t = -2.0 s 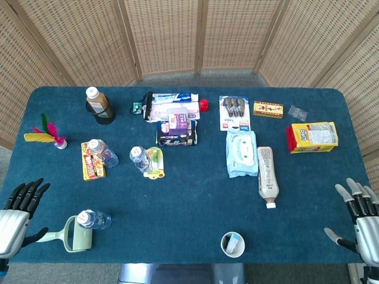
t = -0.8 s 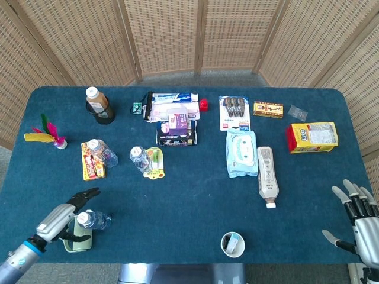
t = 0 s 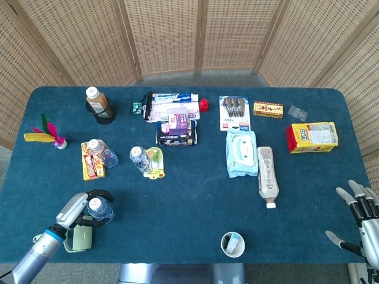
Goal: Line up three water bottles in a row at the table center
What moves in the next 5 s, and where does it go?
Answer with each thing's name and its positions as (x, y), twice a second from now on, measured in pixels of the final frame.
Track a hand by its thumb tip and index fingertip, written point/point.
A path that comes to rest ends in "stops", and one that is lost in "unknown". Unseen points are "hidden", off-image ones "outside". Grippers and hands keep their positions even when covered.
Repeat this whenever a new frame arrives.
clear water bottle with white cap: (101, 210) (130, 191) (183, 189) (212, 194) (214, 194) stops
left robot hand: (109, 220)/(113, 201) (137, 201)/(142, 182) (189, 202)/(198, 184) (218, 204)/(226, 188) (215, 201)/(228, 166) (212, 201)/(225, 158) (185, 186)/(196, 139) (142, 176)/(149, 128) (124, 178)/(129, 132) (127, 176)/(130, 131) (134, 176)/(134, 132)
right robot hand: (326, 231)/(336, 188) (325, 231)/(335, 189) (325, 229)/(335, 187) (328, 228)/(338, 186) (327, 228)/(337, 186) (325, 229)/(334, 187) (322, 230)/(330, 188) (317, 231)/(323, 189) stops

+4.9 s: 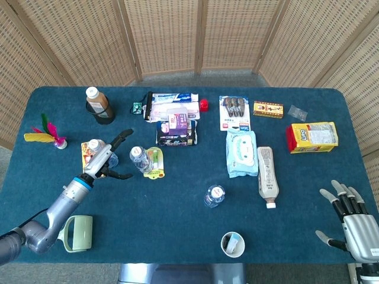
clear water bottle with white cap: (141, 160) (141, 160) (141, 160) (142, 158) (146, 161) (158, 186) (171, 196) (178, 196) stops
left robot hand: (133, 175)/(133, 131) (137, 177)/(138, 135) (140, 174)/(137, 136) (139, 167)/(138, 144) (143, 169)/(144, 149) (153, 193)/(158, 173) (164, 202)/(170, 182) (172, 202)/(177, 183) (170, 202)/(179, 170) (151, 196)/(163, 154) (117, 179)/(121, 133)

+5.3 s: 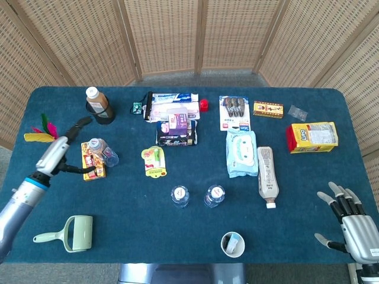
clear water bottle with white cap: (104, 152) (104, 152) (104, 152) (107, 154) (114, 164) (133, 185) (147, 193) (151, 196) (149, 196) (144, 194) (143, 194)
left robot hand: (95, 167)/(92, 120) (89, 166)/(75, 130) (106, 163)/(95, 133) (115, 156)/(110, 136) (123, 166)/(126, 157) (141, 191)/(147, 180) (153, 201)/(159, 189) (158, 204)/(163, 191) (156, 205)/(160, 182) (149, 206)/(152, 169) (133, 207)/(133, 166)

